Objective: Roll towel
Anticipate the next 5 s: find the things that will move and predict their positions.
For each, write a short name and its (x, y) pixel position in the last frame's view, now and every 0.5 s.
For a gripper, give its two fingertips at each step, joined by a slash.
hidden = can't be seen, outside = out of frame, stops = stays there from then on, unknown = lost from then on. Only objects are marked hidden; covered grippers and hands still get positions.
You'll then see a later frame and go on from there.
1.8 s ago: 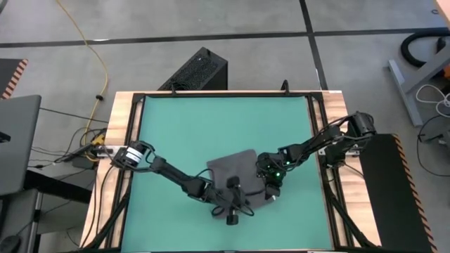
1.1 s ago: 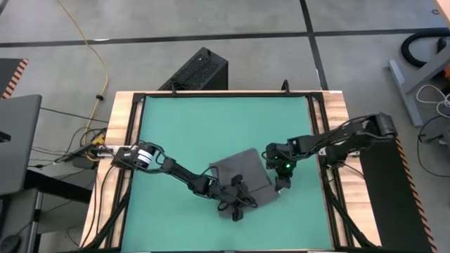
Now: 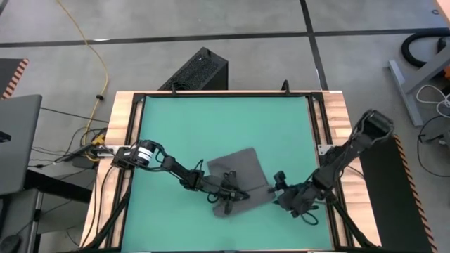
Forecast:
gray towel: (240, 182) (239, 181) (240, 188) (240, 185) (239, 183) (239, 181) (239, 181) (239, 182) (237, 188) (236, 193) (235, 197)
robot's left gripper: (247, 197)/(247, 197) (246, 198)/(246, 198) (247, 205)/(247, 205) (253, 191)/(253, 191) (245, 210)/(245, 210) (236, 201)/(235, 211) (227, 201)/(229, 211) (223, 198)/(225, 205) (225, 225)/(225, 226) (221, 224)/(221, 225) (221, 224)/(221, 224)
robot's right gripper: (273, 202)/(268, 191) (267, 196)/(265, 191) (276, 207)/(276, 205) (273, 213)/(273, 211) (265, 199)/(265, 198) (266, 198)/(266, 196) (266, 197)/(266, 196) (265, 197)/(265, 196) (268, 202)/(268, 201) (267, 197)/(266, 192) (273, 204)/(267, 193)

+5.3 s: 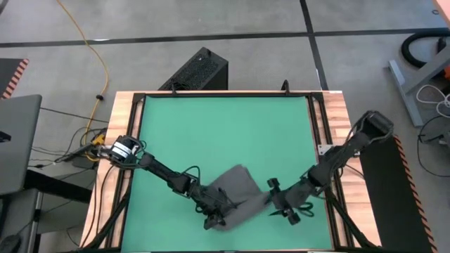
gray towel: (234, 197) (230, 196) (226, 192) (226, 192) (227, 192) (228, 193) (228, 193) (227, 194) (231, 204) (232, 202) (231, 197)
robot's left gripper: (222, 223)/(222, 224) (223, 221)/(223, 225) (209, 207)/(211, 213) (215, 202)/(216, 210) (225, 209)/(225, 217) (220, 207)/(221, 214) (218, 209)/(219, 213) (217, 211)/(217, 215) (234, 200)/(234, 200) (241, 197)/(241, 197) (254, 193)/(254, 193)
robot's right gripper: (270, 215)/(265, 205) (256, 206)/(253, 196) (255, 208)/(252, 199) (255, 209)/(252, 199) (253, 208)/(250, 199) (253, 212)/(250, 203) (260, 213)/(254, 203) (254, 201)/(252, 196) (260, 213)/(259, 211) (260, 212)/(259, 210) (257, 202)/(257, 200)

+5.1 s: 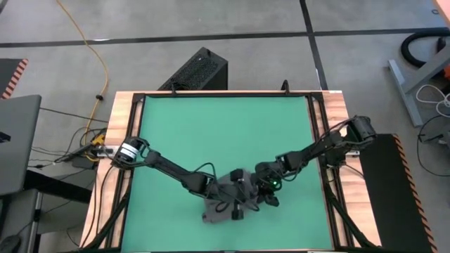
gray towel: (231, 196) (231, 190) (232, 188) (232, 188) (232, 189) (233, 194) (234, 200) (235, 206) (234, 206) (231, 207) (228, 207)
robot's left gripper: (256, 195)/(256, 195) (247, 203)/(247, 203) (244, 197)/(244, 207) (226, 201)/(228, 211) (219, 199)/(222, 209) (224, 221)/(225, 222) (224, 226)/(224, 226) (223, 228)/(223, 228) (223, 227)/(223, 227) (222, 228)/(222, 229) (211, 222)/(212, 225)
robot's right gripper: (258, 201)/(257, 200) (256, 195)/(256, 193) (257, 193)/(257, 192) (257, 193)/(257, 192) (257, 193)/(257, 192) (258, 194)/(258, 193) (259, 198)/(259, 195) (265, 191)/(263, 185) (265, 212)/(258, 203) (250, 211)/(246, 205) (244, 208)/(242, 205)

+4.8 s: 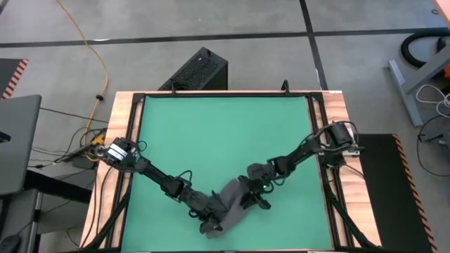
robot's left gripper: (219, 228)/(219, 231) (204, 214)/(205, 217) (194, 201)/(195, 204) (203, 199)/(205, 204) (227, 208)/(228, 214) (224, 207)/(224, 208) (224, 208)/(224, 208) (222, 208)/(222, 208) stops
robot's right gripper: (244, 208)/(242, 204) (244, 207)/(242, 204) (243, 207)/(242, 204) (243, 207)/(241, 203) (242, 206)/(241, 203) (242, 206)/(240, 203) (246, 201)/(243, 198) (253, 212)/(248, 206) (260, 214)/(251, 202) (260, 209)/(253, 197) (256, 209)/(250, 196)

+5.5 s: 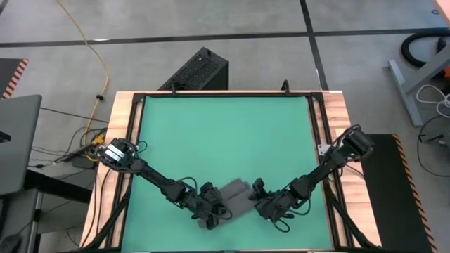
gray towel: (227, 203) (226, 204) (225, 205) (226, 206) (228, 205) (228, 201) (229, 198) (228, 196) (227, 194) (226, 191) (225, 189)
robot's left gripper: (221, 207)/(222, 212) (222, 204)/(223, 209) (217, 201)/(219, 208) (217, 195)/(219, 204) (229, 207)/(230, 216) (240, 201)/(241, 211) (240, 198)/(241, 207) (233, 191)/(236, 198) (232, 188)/(235, 195) stops
robot's right gripper: (252, 206)/(249, 199) (251, 205)/(250, 203) (252, 207)/(251, 204) (256, 211)/(255, 209) (254, 206)/(254, 205) (252, 199)/(252, 198) (251, 195)/(251, 194) (248, 191)/(249, 187) (253, 183)/(250, 176) (245, 194)/(244, 193) (239, 185)/(239, 185)

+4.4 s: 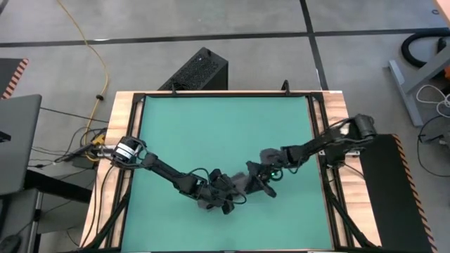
gray towel: (226, 192) (225, 190) (225, 188) (224, 188) (223, 188) (224, 188) (217, 188) (201, 192) (188, 192) (183, 192) (172, 194)
robot's left gripper: (232, 185)/(235, 193) (232, 186)/(235, 193) (222, 184)/(226, 192) (217, 193)/(221, 201) (228, 182)/(231, 190) (243, 178)/(245, 186) (226, 172)/(229, 179) (200, 173)/(205, 179) (190, 173)/(197, 178) (186, 186)/(192, 191) (170, 186)/(177, 190)
robot's right gripper: (246, 194)/(244, 191) (239, 186)/(239, 186) (239, 185)/(239, 185) (237, 184)/(237, 184) (236, 185)/(236, 184) (255, 186)/(255, 185) (268, 182)/(267, 182) stops

